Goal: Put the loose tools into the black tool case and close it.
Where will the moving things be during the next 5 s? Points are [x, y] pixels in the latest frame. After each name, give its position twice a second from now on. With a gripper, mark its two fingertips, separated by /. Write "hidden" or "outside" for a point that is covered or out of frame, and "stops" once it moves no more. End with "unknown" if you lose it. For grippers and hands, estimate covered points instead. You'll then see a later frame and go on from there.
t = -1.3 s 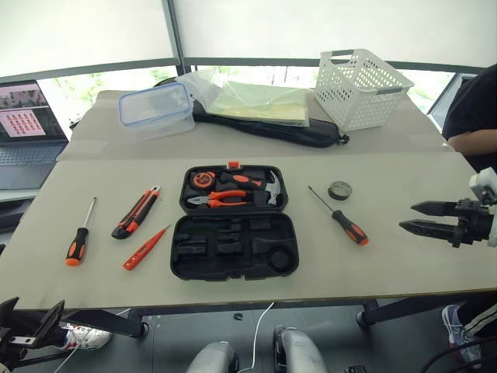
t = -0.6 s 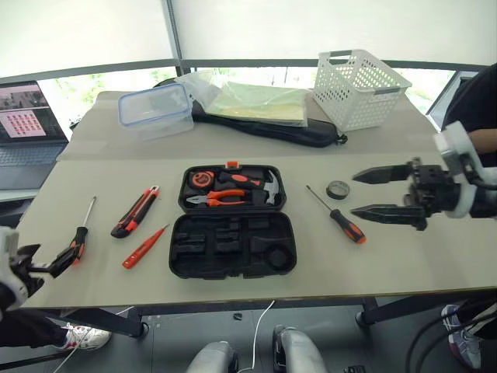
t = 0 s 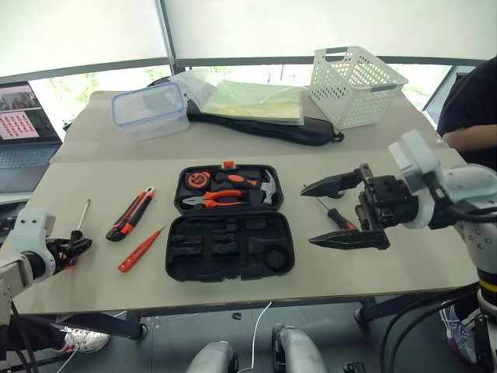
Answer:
flathead screwdriver: [79, 237] [127, 231] [175, 226] [213, 221] stops
Phillips screwdriver: [340, 219] [340, 219] [340, 219] [340, 219] [340, 219] [340, 219] [340, 219] [340, 219] [336, 217] [335, 215] [272, 223]
left gripper: [71, 240]/[92, 241] [117, 232]/[132, 237] [162, 225]/[172, 233] [200, 218]/[206, 231] [206, 218]/[211, 228] [210, 217]/[215, 224] [213, 214]/[217, 221] [222, 200]/[226, 214] [222, 197]/[225, 224] [217, 199]/[219, 237] [197, 218]/[195, 257]
right gripper: [300, 194]/[308, 241] [307, 199]/[312, 244] [315, 204]/[315, 247] [320, 207]/[317, 250] [317, 208]/[315, 251] [315, 210]/[313, 252] [320, 211]/[316, 251] [340, 209]/[330, 240] [343, 215]/[332, 232] [348, 219]/[335, 225] [286, 219]/[283, 231]

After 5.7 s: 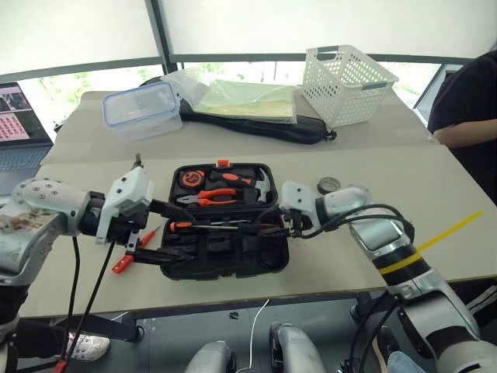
orange voltage tester pen: [136, 252] [136, 252] [136, 252] [136, 252] [142, 248] [140, 250] [144, 235] [173, 222] [204, 239] [209, 242] [207, 248]
left gripper: [196, 219]/[194, 258] [195, 212]/[196, 250] [193, 213]/[196, 250] [152, 219]/[164, 250] [99, 249]/[124, 272] [116, 250]/[133, 266] [139, 231]/[147, 242] [166, 216]/[169, 228] [193, 232]/[192, 243] [196, 234]/[194, 246] [198, 221]/[195, 246]
right gripper: [256, 221]/[257, 235] [248, 214]/[245, 228] [235, 225]/[235, 228] [240, 192]/[239, 199] [261, 201]/[263, 236] [269, 205]/[269, 247] [279, 211]/[278, 252] [287, 222]/[286, 263] [286, 224]/[283, 264] [284, 222]/[280, 261] [285, 220]/[280, 258]

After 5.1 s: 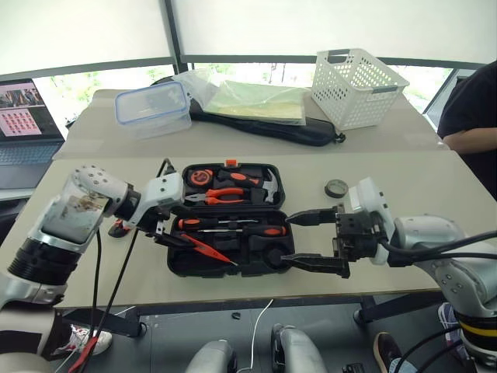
orange voltage tester pen: [207, 249] [205, 249] [205, 249] [205, 249] [206, 244] [206, 239] [206, 235] [205, 239] stops
left gripper: [199, 218]/[196, 246] [202, 232]/[192, 250] [205, 243]/[200, 250] [208, 237]/[200, 251] [204, 234]/[199, 247] [200, 230]/[198, 243] [198, 228]/[197, 241] [198, 230]/[194, 245] [198, 224]/[196, 241] [210, 234]/[206, 239] [197, 226]/[198, 232]
right gripper: [285, 220]/[280, 258] [285, 213]/[278, 249] [287, 210]/[279, 245] [287, 210]/[279, 244] [287, 210]/[279, 244] [287, 210]/[279, 244] [287, 211]/[279, 246] [286, 217]/[279, 252] [285, 217]/[278, 253] [281, 219]/[276, 256] [275, 216]/[270, 252]

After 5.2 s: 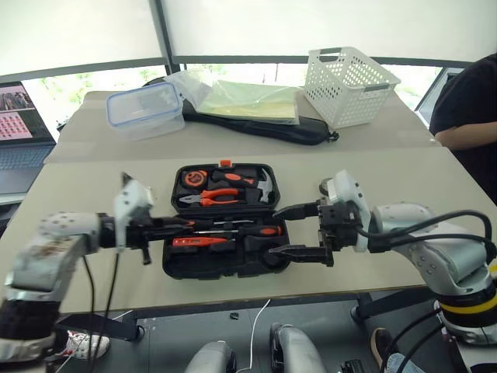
orange and black utility knife: [127, 215] [137, 210] [120, 218] [144, 201] [199, 243] [214, 255] [215, 257] [215, 259] stops
left gripper: [192, 222]/[195, 229] [63, 245]/[94, 258] [110, 213]/[134, 226] [136, 199]/[150, 212] [187, 235]/[190, 257] [203, 245]/[203, 271] [202, 248]/[201, 266] [200, 253]/[197, 260] [202, 247]/[199, 254] [203, 248]/[201, 255] [207, 251]/[204, 259]
right gripper: [273, 215]/[268, 251] [256, 207]/[255, 242] [256, 211]/[254, 248] [263, 214]/[261, 252] [275, 228]/[274, 268] [278, 233]/[276, 274] [277, 235]/[275, 275] [276, 235]/[274, 276] [275, 235]/[273, 275] [274, 234]/[272, 274] [275, 231]/[271, 270]

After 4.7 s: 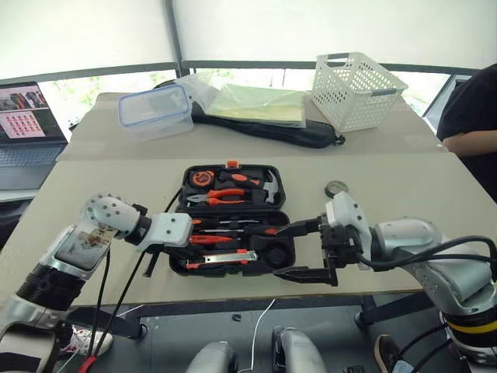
black tape roll: [334, 188] [334, 188] [334, 188] [332, 188] [331, 187] [328, 187] [315, 200] [294, 226] [273, 252] stops
left gripper: [207, 251]/[203, 259] [205, 244]/[204, 257] [200, 213]/[207, 245] [219, 196]/[223, 231] [228, 188]/[231, 224] [225, 189]/[229, 226] [223, 196]/[225, 234] [221, 207]/[221, 247] [218, 218]/[216, 260] [190, 204]/[197, 236] [165, 228]/[166, 232]
right gripper: [274, 233]/[272, 273] [275, 230]/[272, 269] [284, 222]/[279, 260] [319, 196]/[306, 221] [334, 180]/[316, 196] [328, 181]/[315, 193] [314, 195]/[304, 206] [291, 222]/[285, 236] [268, 249]/[266, 266] [284, 209]/[280, 231] [292, 228]/[290, 231]

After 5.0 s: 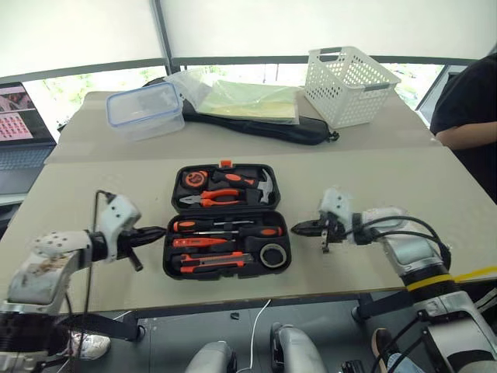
black tool case: [230, 223] [235, 231] [238, 235] [238, 235] [238, 235] [244, 208] [245, 200] [244, 228] [253, 228] [254, 229] [259, 229]
flathead screwdriver: [211, 223] [215, 231] [217, 236] [217, 236] [217, 236] [225, 220] [228, 210] hidden hidden hidden hidden
Phillips screwdriver: [248, 231] [253, 240] [256, 245] [256, 245] [256, 245] [262, 225] [261, 216] hidden hidden hidden hidden
orange voltage tester pen: [203, 241] [208, 250] [211, 255] [211, 255] [211, 255] [219, 235] [221, 225] hidden hidden hidden hidden
orange and black utility knife: [212, 261] [218, 271] [222, 277] [222, 277] [222, 277] [231, 253] [231, 240] hidden hidden hidden hidden
black tape roll: [273, 256] [281, 265] [286, 271] [286, 271] [286, 271] [292, 245] [288, 235] hidden hidden hidden hidden
left gripper: [165, 228]/[166, 232] [169, 240]/[171, 247] [157, 234]/[165, 245] [175, 212]/[178, 221] [187, 195]/[186, 201] [187, 178]/[186, 184] [187, 180]/[187, 185] [136, 209]/[155, 224] [195, 180]/[196, 183] [223, 199]/[224, 203] [247, 215]/[247, 219]
right gripper: [292, 228]/[290, 231] [302, 232]/[300, 238] [316, 222]/[311, 233] [297, 204]/[295, 212] [284, 189]/[284, 194] [291, 167]/[294, 173] [303, 176]/[302, 180] [335, 222]/[324, 243] [294, 274]/[293, 277] [297, 256]/[296, 259] [306, 239]/[305, 242]

